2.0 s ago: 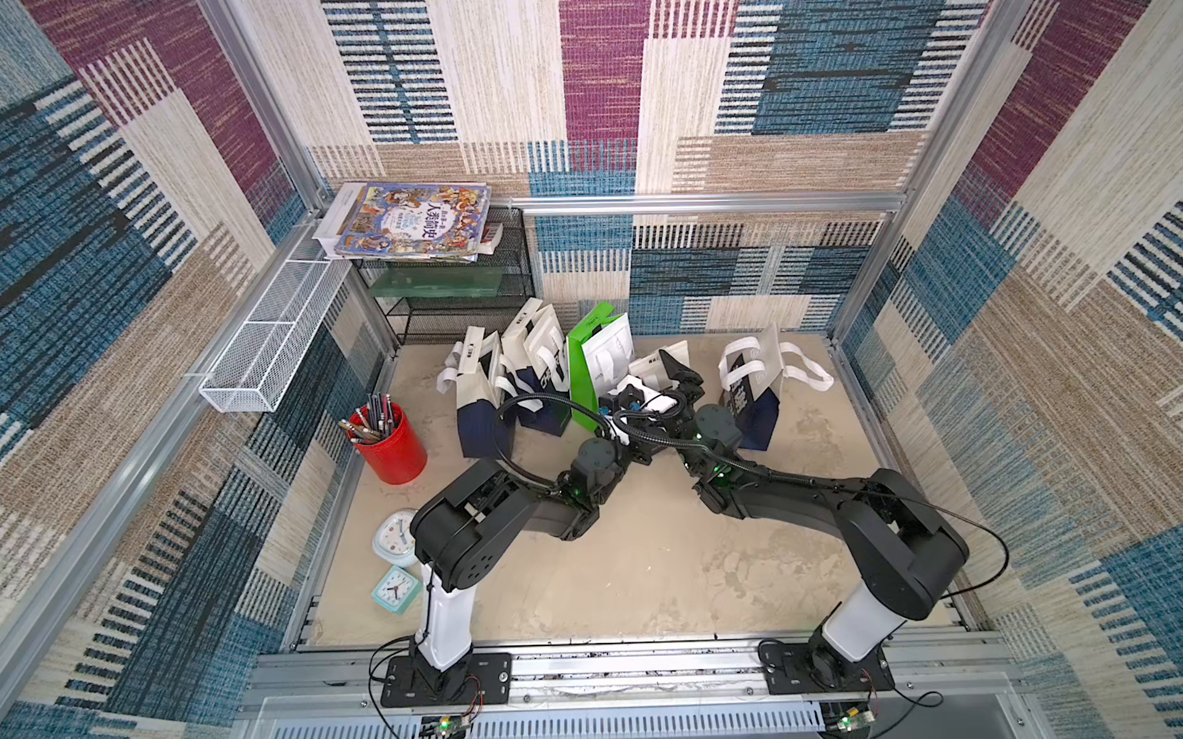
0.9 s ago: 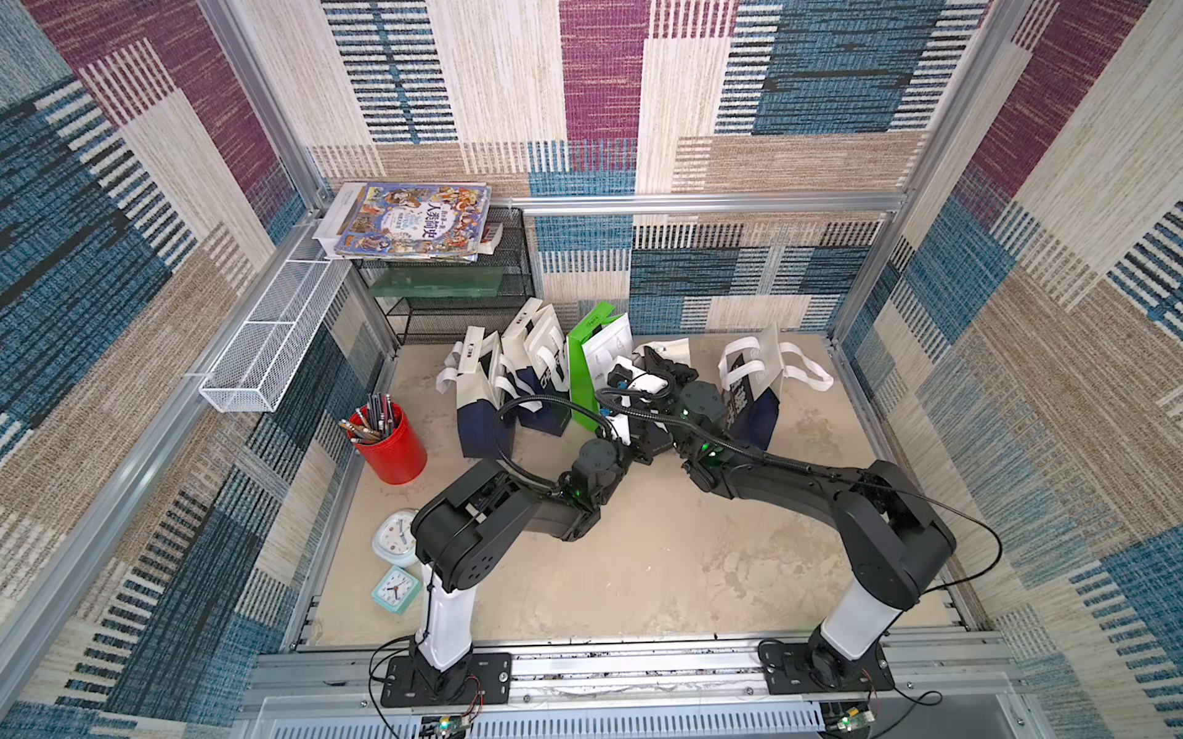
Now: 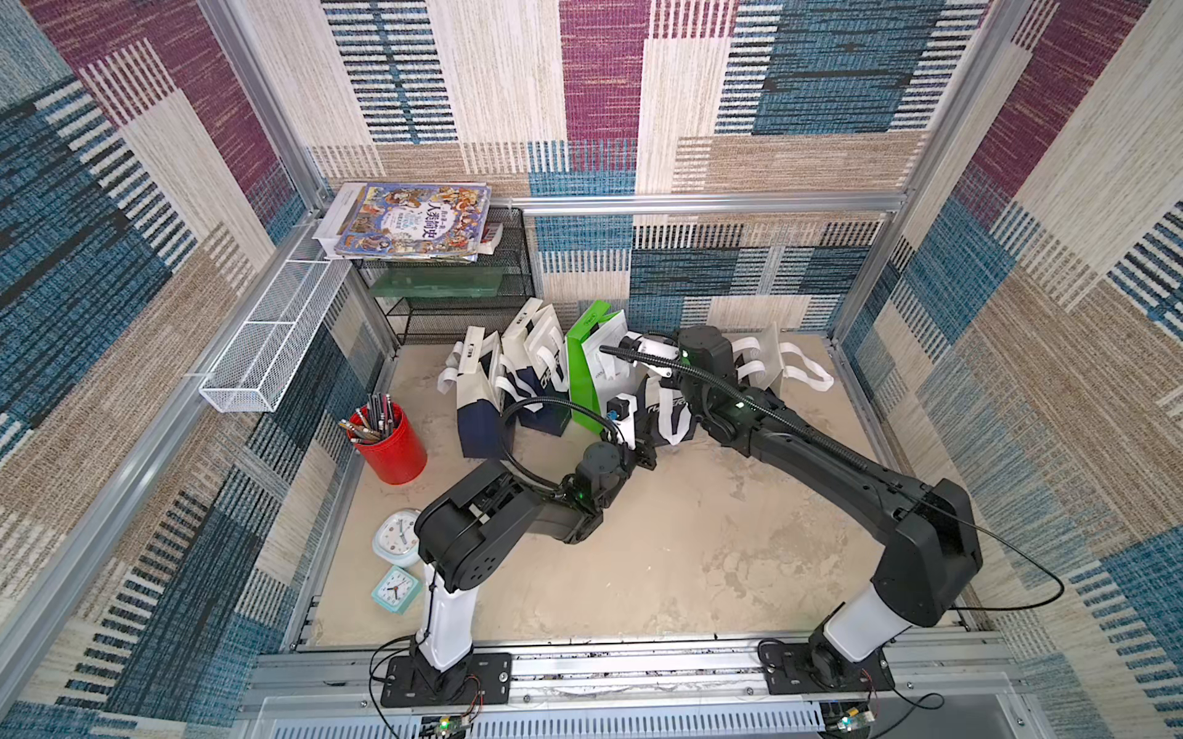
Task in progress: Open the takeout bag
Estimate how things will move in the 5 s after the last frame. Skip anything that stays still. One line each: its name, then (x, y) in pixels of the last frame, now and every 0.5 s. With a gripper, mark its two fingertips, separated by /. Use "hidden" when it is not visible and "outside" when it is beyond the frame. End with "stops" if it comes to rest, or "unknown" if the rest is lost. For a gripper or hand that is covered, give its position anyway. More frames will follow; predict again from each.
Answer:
navy and cream takeout bag: (669, 397) (673, 394) (678, 381) (675, 369) stops
robot's left gripper: (653, 414)/(653, 414) (657, 412)/(657, 412) (663, 394)/(663, 394) (657, 408)/(676, 414) (725, 422)/(744, 436) (742, 406)/(762, 417) (706, 395)/(724, 402) (704, 428)/(722, 440) (737, 413)/(753, 425) (741, 402)/(759, 411) (741, 394)/(754, 400)
robot's right gripper: (674, 334)/(675, 332) (687, 331)/(718, 308) (739, 342)/(782, 330) (771, 349)/(817, 349) (815, 343)/(864, 354) (830, 359)/(881, 370) (826, 363)/(876, 374) (817, 367)/(866, 377) stops

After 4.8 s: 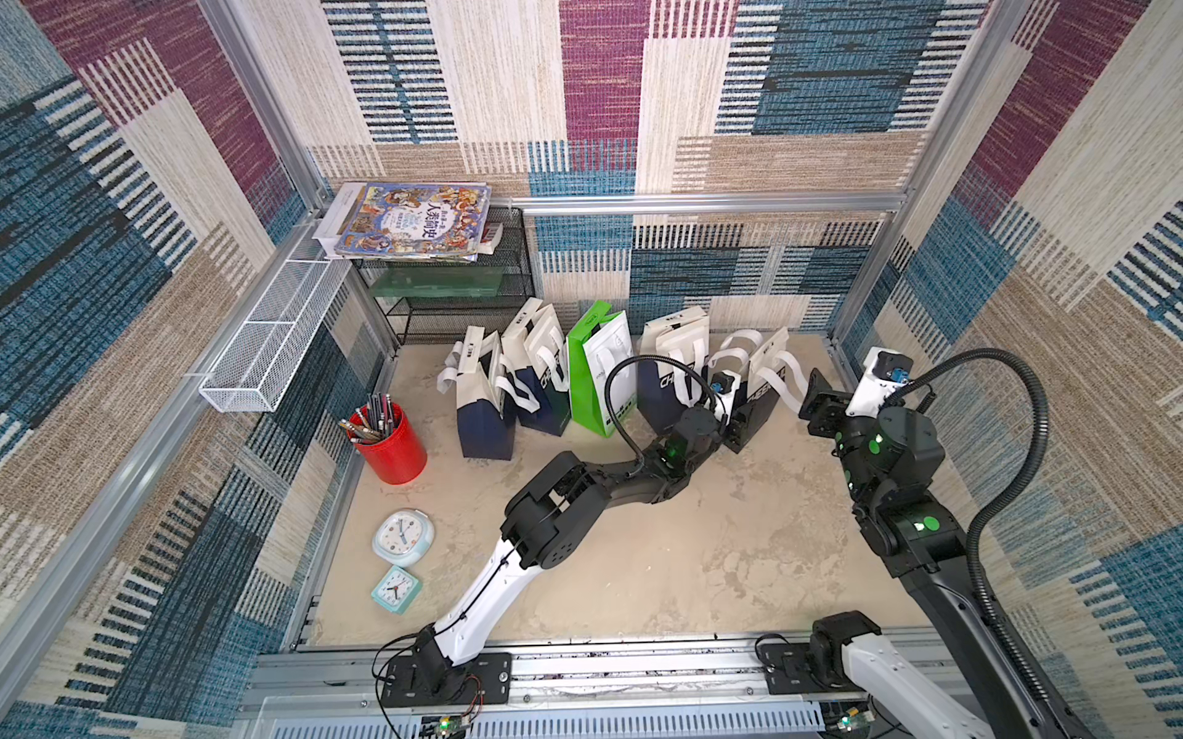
navy and cream takeout bag: (752, 392) (763, 388) (741, 414) (721, 434) (719, 436) (717, 434) (717, 434) (714, 430) stops
robot's left gripper: (739, 394)/(757, 402) (749, 394)/(750, 395) (724, 423)/(725, 423) (707, 443)/(707, 443) (706, 444)/(706, 444) (704, 443)/(704, 443) stops
robot's right gripper: (813, 371)/(862, 379) (815, 376)/(862, 383) (786, 392)/(835, 386) (720, 403)/(760, 376) (699, 412)/(733, 384) (697, 402)/(728, 377) (700, 409)/(731, 383) (697, 406)/(725, 380) (693, 395)/(720, 368) (687, 391)/(702, 374) (693, 377)/(694, 375)

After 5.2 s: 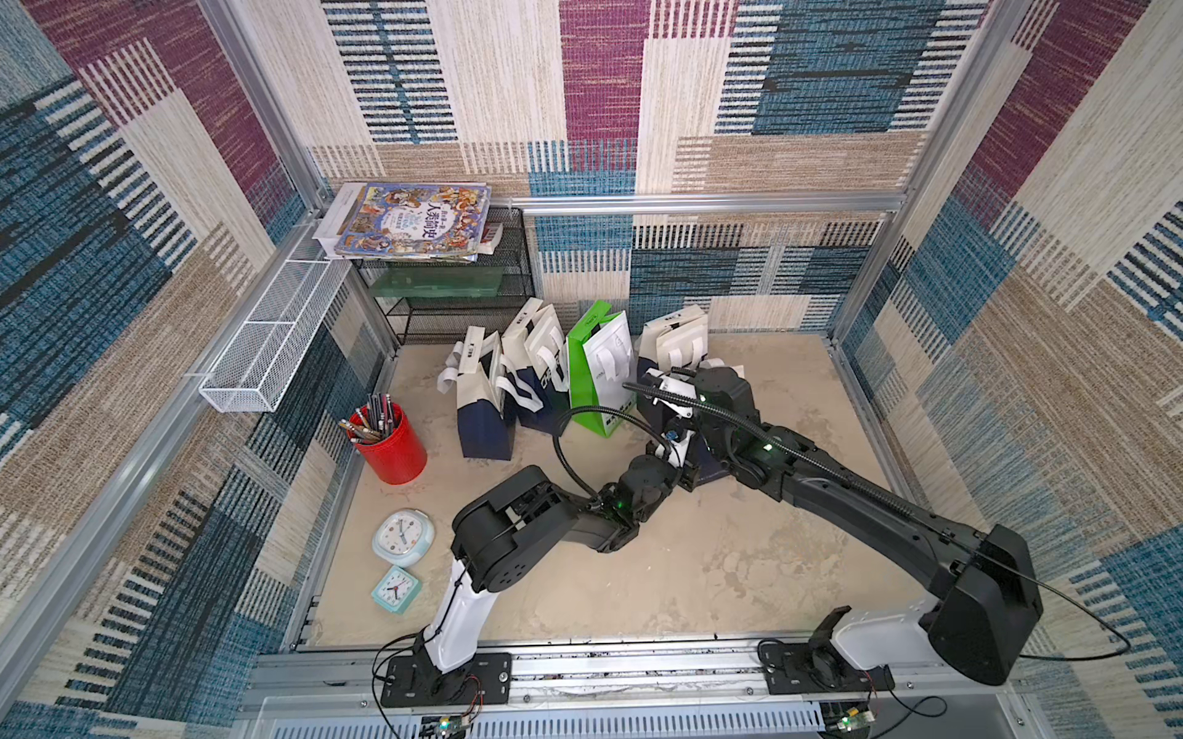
navy and cream takeout bag: (708, 427) (713, 425) (713, 425) (713, 425) (719, 425) (717, 418) (728, 401) stops
robot's left gripper: (699, 436)/(700, 436) (700, 434)/(701, 434) (699, 436)/(699, 437) (699, 436)/(699, 436) (700, 436)/(700, 437) (699, 435)/(699, 435) (714, 417)/(715, 417) (698, 431)/(715, 438) (666, 446)/(683, 460) (484, 431)/(522, 434) (419, 447)/(454, 438)
robot's right gripper: (693, 376)/(694, 374) (710, 373)/(711, 371) (722, 377)/(724, 375) (732, 367)/(733, 365) (732, 361)/(732, 360) (725, 354)/(766, 326) (761, 352)/(824, 345) (771, 376)/(830, 380) (818, 389)/(871, 413) (843, 421)/(886, 454) (791, 399)/(840, 412)

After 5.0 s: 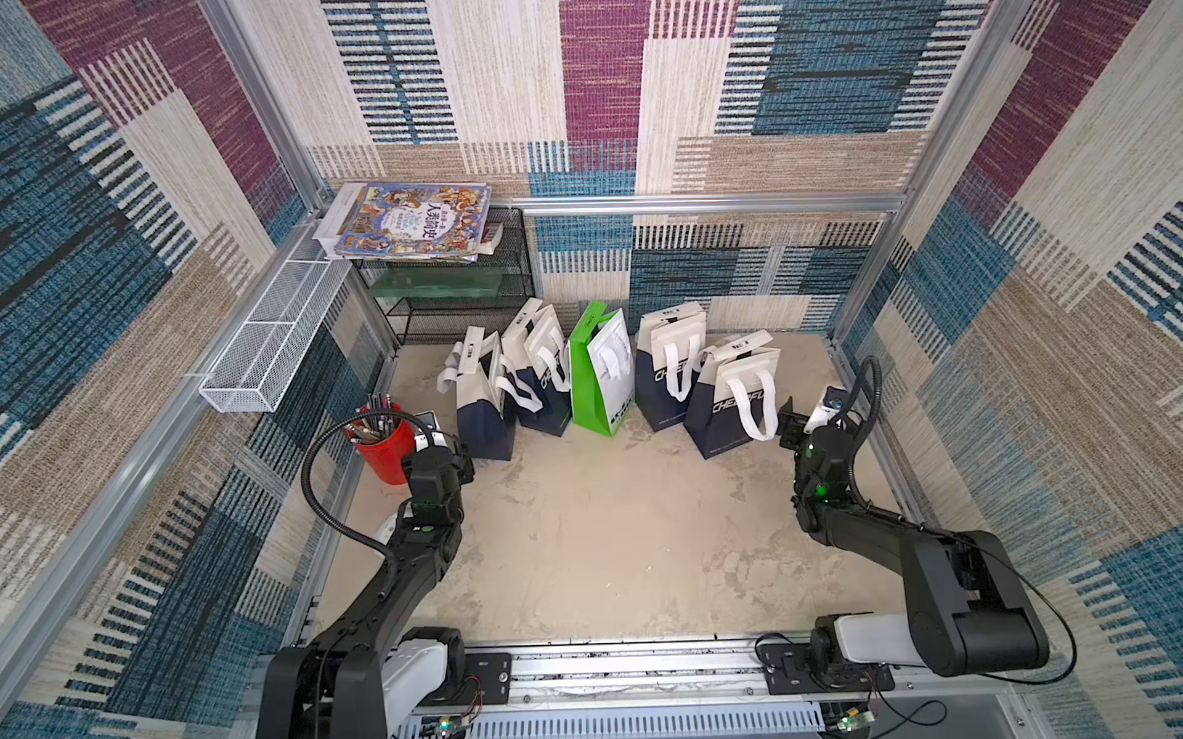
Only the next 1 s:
robot's left gripper: (419, 447)/(454, 438) (420, 452)/(452, 444) (440, 459)/(467, 453)
robot's right gripper: (791, 399)/(840, 412) (777, 433)/(824, 440) (774, 424)/(820, 430)

